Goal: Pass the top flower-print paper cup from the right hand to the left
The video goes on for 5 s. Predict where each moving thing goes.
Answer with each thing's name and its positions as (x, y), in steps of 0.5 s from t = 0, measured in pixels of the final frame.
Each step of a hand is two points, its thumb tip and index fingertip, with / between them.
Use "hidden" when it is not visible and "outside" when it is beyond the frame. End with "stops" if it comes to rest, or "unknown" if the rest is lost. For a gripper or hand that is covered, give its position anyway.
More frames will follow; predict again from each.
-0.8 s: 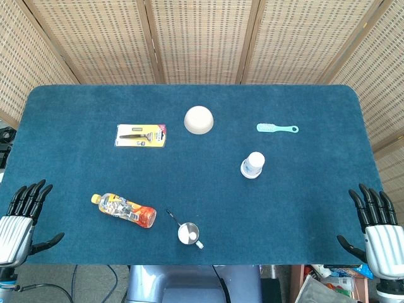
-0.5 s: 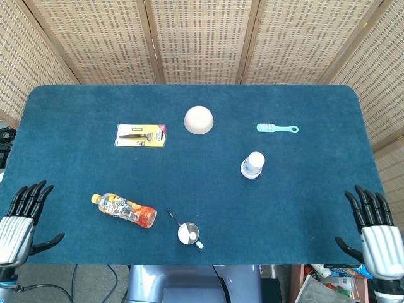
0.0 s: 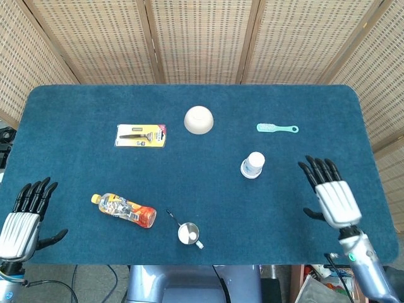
flower-print paper cup: (252, 166) (252, 166) (252, 168) (248, 168) (234, 163) (222, 161) (212, 161) (208, 162) (209, 161) (204, 158) (171, 147)
white paper cup with light blue print: (253, 165) (253, 165) (254, 167) (250, 167) (238, 162) (228, 160) (219, 159) (215, 161) (215, 161) (220, 159) (236, 153)
left robot hand: (68, 230)/(57, 183) (66, 225)/(56, 178) (66, 222)/(55, 175) (67, 217)/(58, 171) (88, 180)/(83, 134) (140, 166)/(143, 134) (179, 158)/(186, 136) (191, 160)/(197, 144) (192, 160)/(198, 149) (187, 159)/(192, 148) (153, 149)/(157, 138)
right robot hand: (304, 209)/(299, 163) (269, 188)/(260, 150) (255, 178)/(249, 150) (250, 176)/(248, 154) (238, 170)/(241, 150) (228, 167)/(232, 147) (219, 166)/(224, 146) (215, 168)/(219, 148) (217, 168)/(221, 148) (221, 165)/(226, 147) (236, 158)/(242, 141)

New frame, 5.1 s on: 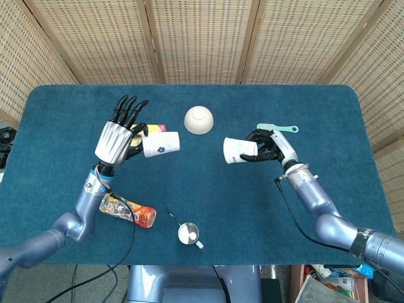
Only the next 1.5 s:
flower-print paper cup: (161, 143) (132, 152) (125, 162) (116, 167)
white paper cup with light blue print: (241, 151) (254, 161) (249, 153) (243, 148)
left robot hand: (143, 146)/(146, 135) (120, 151)/(123, 142) (111, 155)/(122, 119) (87, 158)/(86, 114)
right robot hand: (240, 156)/(246, 139) (253, 167)/(258, 150) (268, 180)/(266, 136) (294, 188)/(290, 144)

